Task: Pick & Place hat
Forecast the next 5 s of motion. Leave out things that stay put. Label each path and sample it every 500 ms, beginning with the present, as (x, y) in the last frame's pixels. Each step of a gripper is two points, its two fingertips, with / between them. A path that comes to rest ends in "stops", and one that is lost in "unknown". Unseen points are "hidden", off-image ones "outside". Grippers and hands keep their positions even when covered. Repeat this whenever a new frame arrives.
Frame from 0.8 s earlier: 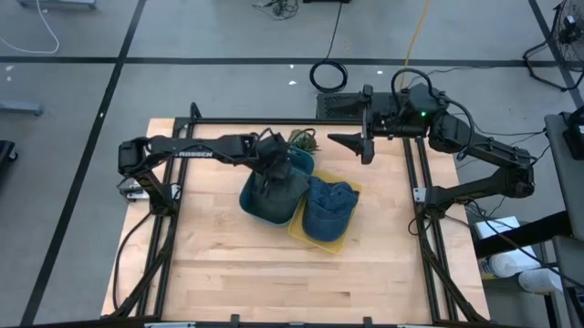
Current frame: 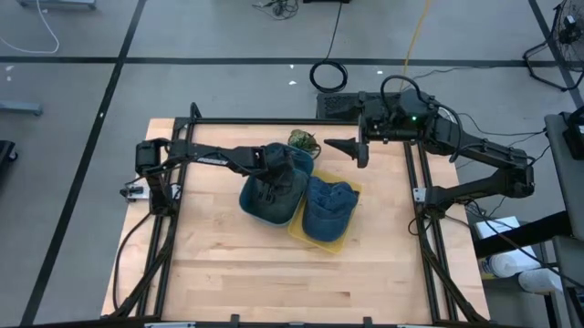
robot's left gripper: (282, 182)/(282, 184) (284, 176)/(281, 188) (283, 168)/(278, 189) (283, 158)/(281, 182) (278, 138)/(279, 164) (272, 125)/(275, 152) (234, 127)/(236, 155) (215, 142)/(215, 168) (224, 161)/(220, 184) (225, 168)/(221, 191) (227, 171)/(223, 194)
robot's right gripper: (325, 140)/(326, 116) (325, 140)/(326, 116) (325, 140)/(326, 116) (325, 140)/(326, 116) (325, 140)/(326, 116) (325, 140)/(326, 116) (343, 153)/(342, 130) (365, 169)/(363, 149) (369, 177)/(367, 159) stops

